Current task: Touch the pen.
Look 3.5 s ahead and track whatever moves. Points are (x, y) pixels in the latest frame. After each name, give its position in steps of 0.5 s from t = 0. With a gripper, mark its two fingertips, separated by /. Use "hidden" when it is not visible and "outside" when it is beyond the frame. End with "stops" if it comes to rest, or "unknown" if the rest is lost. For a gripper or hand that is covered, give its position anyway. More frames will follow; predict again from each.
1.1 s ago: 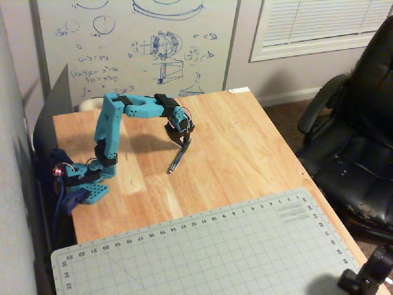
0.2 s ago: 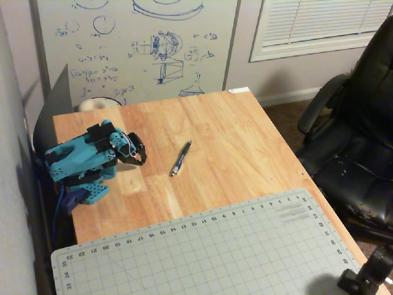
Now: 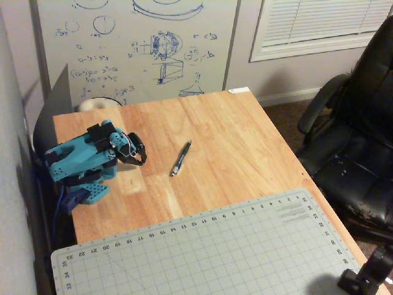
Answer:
robot gripper: (141, 165)/(144, 163) (146, 159)/(149, 157) (158, 146)/(161, 145) (182, 141)/(184, 140) (190, 144)/(192, 143) (187, 150)/(189, 149) stops

